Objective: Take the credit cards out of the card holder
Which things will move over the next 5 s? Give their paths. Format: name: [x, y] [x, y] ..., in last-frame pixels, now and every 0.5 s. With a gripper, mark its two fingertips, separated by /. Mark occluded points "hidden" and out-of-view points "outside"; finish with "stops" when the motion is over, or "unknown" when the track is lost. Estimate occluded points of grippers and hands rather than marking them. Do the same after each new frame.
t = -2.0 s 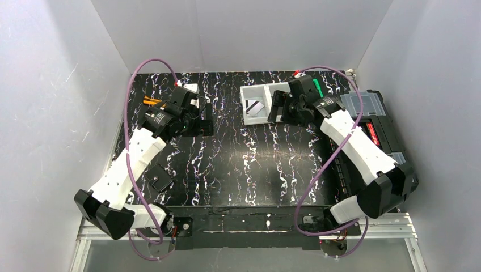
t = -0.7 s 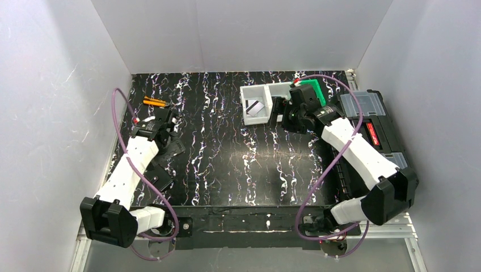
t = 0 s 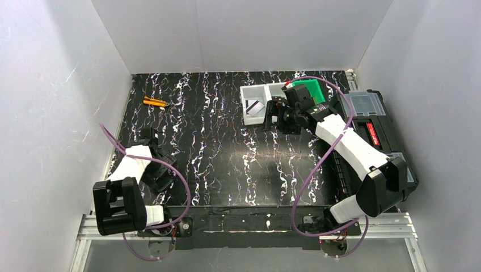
black card holder: [159, 179] [163, 179] [166, 180] [169, 180] [171, 180] [173, 180] [177, 180] [209, 174] [230, 169] stops
left gripper: [157, 186]/[172, 174] [161, 188]/[176, 174] [175, 171]/[191, 159] [179, 163]/[195, 152] [159, 178]/[174, 167] [158, 180]/[171, 172] [170, 179]/[183, 171] [202, 174]/[217, 170] [224, 167]/[237, 161] [217, 159]/[229, 155] [219, 163]/[230, 160]
right gripper: [265, 129]/[270, 102] [265, 130]/[269, 102] [266, 133]/[270, 105] [266, 135]/[270, 107] [264, 136]/[268, 109] [261, 138]/[266, 110] [259, 139]/[265, 111] [263, 140]/[268, 113] [264, 147]/[270, 120] [249, 157]/[255, 132] [242, 162]/[248, 139]

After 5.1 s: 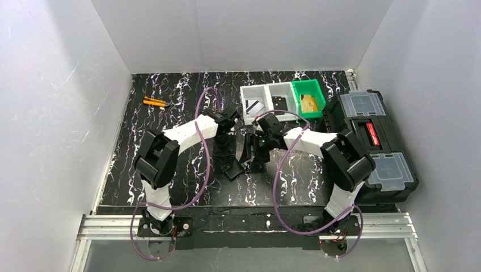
black card holder: [232, 168] [231, 169] [231, 169] [231, 169] [231, 169] [231, 169] [231, 168] [231, 164] [234, 157] [233, 159] [228, 162]
left gripper: [219, 164]/[231, 161] [220, 163]/[231, 160] [221, 162]/[231, 159] [220, 165]/[231, 163] [222, 170]/[232, 168] [221, 168]/[231, 169] [217, 160]/[227, 161] [221, 155]/[228, 155] [227, 145]/[233, 146] [214, 147]/[220, 147] [205, 152]/[211, 151]
right gripper: [241, 162]/[247, 140] [241, 167]/[246, 148] [241, 171]/[245, 155] [241, 171]/[245, 158] [241, 171]/[245, 158] [241, 171]/[245, 158] [241, 170]/[245, 154] [241, 162]/[247, 141] [243, 167]/[251, 140] [245, 166]/[251, 142] [246, 162]/[249, 145]

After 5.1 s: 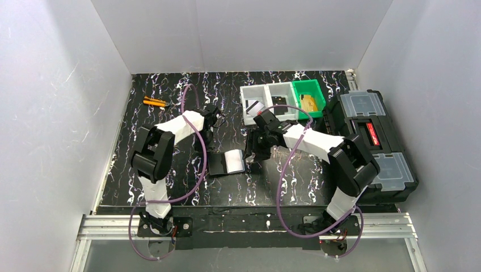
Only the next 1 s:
left gripper: [204, 153]/[209, 152] [204, 149]/[211, 147] [214, 149]/[226, 149]
right gripper: [247, 162]/[249, 146] [247, 161]/[249, 148] [255, 156]/[261, 139]

